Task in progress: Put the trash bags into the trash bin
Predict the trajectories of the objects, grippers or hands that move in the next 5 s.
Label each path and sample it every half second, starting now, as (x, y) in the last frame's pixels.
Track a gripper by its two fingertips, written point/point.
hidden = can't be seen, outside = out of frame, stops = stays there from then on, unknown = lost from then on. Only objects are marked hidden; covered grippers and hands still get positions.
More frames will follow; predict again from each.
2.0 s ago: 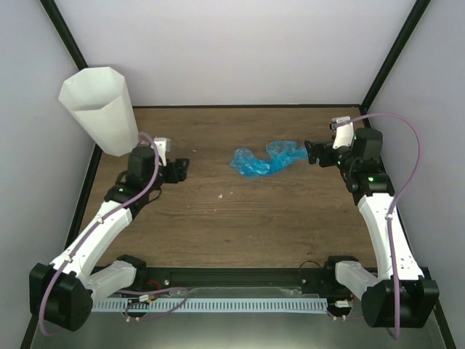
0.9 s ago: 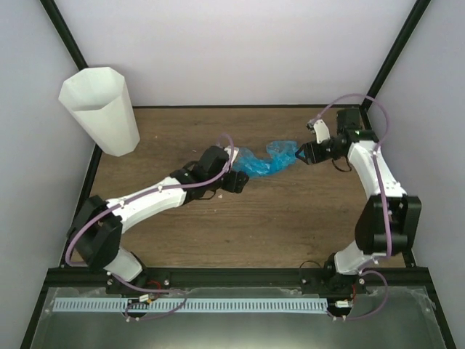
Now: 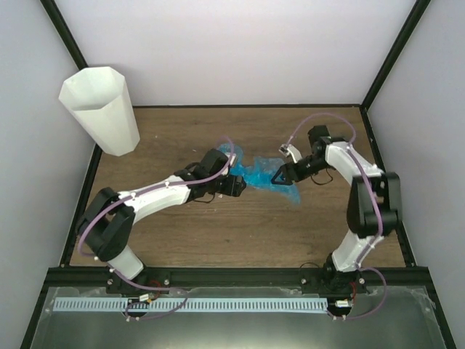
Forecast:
blue plastic trash bag: (259, 174) (252, 187) (252, 187) (257, 184) (262, 180) (261, 181) (259, 183) (258, 178) (260, 172) (265, 177) (270, 181)
robot's left gripper: (230, 182)/(246, 185) (227, 184)/(242, 187) (236, 190)/(251, 191) (250, 188)/(253, 188) (231, 172)/(232, 173) (238, 163)/(239, 164) (238, 163)/(239, 164) (225, 178)/(231, 181) (219, 175)/(228, 178) (225, 176)/(238, 181) (229, 171)/(244, 176)
robot's right gripper: (273, 182)/(283, 178) (286, 180)/(298, 175) (272, 190)/(282, 187) (272, 190)/(273, 190) (295, 171)/(295, 171) (286, 175)/(298, 157) (266, 177)/(273, 159) (262, 181)/(266, 169) (273, 122)/(273, 122) (290, 174)/(291, 174) (292, 176)/(292, 176)

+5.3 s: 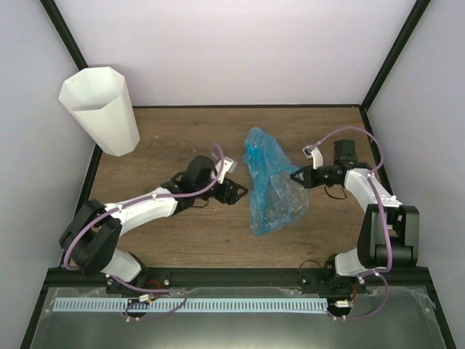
blue plastic trash bag: (273, 183) (273, 183) (281, 144) (294, 85) (278, 134) (273, 154) (274, 92) (271, 39) (295, 97) (306, 106) (287, 63)
robot's left gripper: (234, 183)/(248, 191) (240, 195)/(254, 207) (254, 191)/(255, 192) (254, 81)/(254, 82) (235, 191)/(236, 192) (241, 167)/(241, 167) (237, 79)/(237, 79) (246, 88)/(246, 88) (240, 161)/(241, 161) (251, 107)/(251, 108) (229, 119)/(229, 120)
robot's right gripper: (291, 177)/(292, 177) (291, 177)/(292, 177) (291, 176)/(292, 176) (325, 58)/(325, 58) (299, 180)/(300, 180) (297, 168)/(297, 168) (314, 63)/(314, 62) (318, 82)/(319, 81) (297, 158)/(297, 157) (319, 81)/(319, 81) (305, 115)/(306, 115)

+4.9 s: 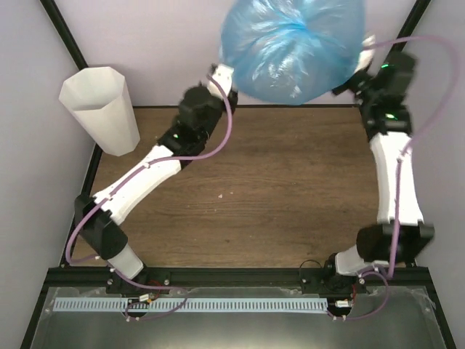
blue plastic trash bag: (293, 40) (266, 157) (266, 149) (295, 85) (316, 83) (321, 113) (318, 99) (301, 117) (297, 133) (294, 141) (289, 150)
robot's left gripper: (231, 74)/(232, 74) (225, 130)/(226, 130) (235, 115)/(235, 115) (252, 67)/(253, 67) (268, 98)/(268, 99) (288, 96)/(288, 96) (255, 95)/(255, 95) (265, 117)/(265, 117) (267, 120)/(270, 121) (253, 135)/(269, 143) (205, 125)/(226, 133)
robot's right gripper: (324, 59)/(324, 59) (304, 129)/(305, 129) (303, 125)/(303, 125) (348, 56)/(348, 56) (333, 107)/(334, 107) (345, 87)/(345, 87) (338, 99)/(339, 99) (334, 119)/(334, 119) (334, 121)/(334, 121) (330, 138)/(331, 138) (323, 153)/(323, 153)

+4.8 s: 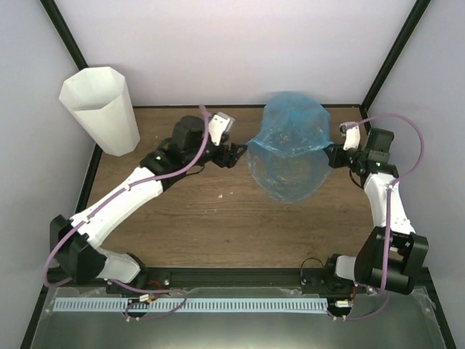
white faceted trash bin: (101, 111) (101, 111) (101, 111) (101, 111) (101, 111) (105, 111) (116, 113) (135, 114) (142, 115) (146, 114) (159, 113)
robot's left gripper: (230, 137)/(247, 147) (156, 97)/(182, 95) (125, 80)/(145, 71) (112, 77)/(128, 70) (115, 87)/(127, 83) (123, 86)/(126, 85) (149, 90)/(150, 90) (147, 93)/(157, 91) (155, 95)/(166, 93) (171, 97)/(179, 97) (195, 111)/(198, 111)
robot's right gripper: (325, 147)/(326, 147) (321, 158)/(321, 158) (319, 159)/(320, 159) (318, 160)/(319, 160) stops

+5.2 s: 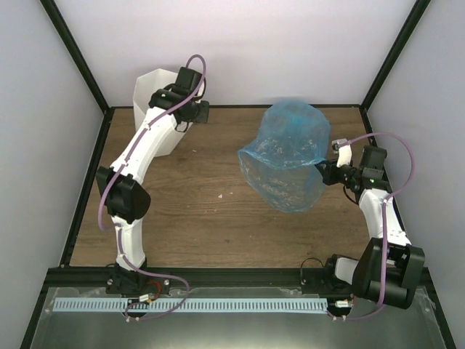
blue plastic trash bag: (286, 156) (286, 156) (298, 148) (325, 131) (347, 127) (369, 136) (377, 149) (374, 145) (370, 138) (358, 129) (325, 135)
white faceted trash bin: (164, 112) (167, 115) (219, 143) (272, 168) (279, 171) stops
robot's left gripper: (196, 112)/(198, 113) (194, 114)/(195, 114) (237, 140)/(237, 140) (282, 175)/(282, 176) (285, 161)/(297, 176) (324, 172)/(340, 195) (343, 181)/(359, 198) (355, 180)/(363, 186) (351, 130)/(352, 130) (327, 90)/(327, 91) (302, 81)/(303, 81)
robot's right gripper: (316, 163)/(317, 163) (316, 163)/(317, 163) (333, 137)/(333, 137) (362, 93)/(363, 93) (384, 71)/(384, 70) (403, 66)/(403, 66) (402, 74)/(402, 74) (403, 77)/(404, 77) (411, 72)/(411, 72) (385, 87)/(387, 86) (357, 90)/(358, 90)

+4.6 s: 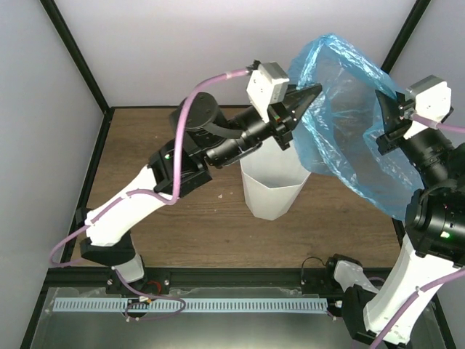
blue plastic trash bag: (354, 125) (318, 138) (311, 129) (305, 120) (299, 120) (288, 120) (282, 120) (283, 121) (279, 121) (282, 122) (287, 130)
robot's left gripper: (319, 85)/(320, 86) (301, 81)/(301, 81) (293, 75)/(294, 76) (275, 58)/(275, 58) (260, 60)/(260, 60) (232, 68)/(232, 69) (211, 72)/(211, 72) (232, 89)/(232, 89) (219, 90)/(220, 90) (229, 94)/(229, 94) (254, 99)/(254, 100)
robot's right gripper: (381, 87)/(381, 87) (353, 94)/(354, 93) (349, 86)/(350, 85) (352, 78)/(353, 78) (349, 81)/(349, 81) (314, 79)/(314, 79) (301, 71)/(301, 71) (296, 84)/(302, 79) (321, 94)/(343, 78) (358, 114)/(378, 112) (327, 156)/(334, 149)

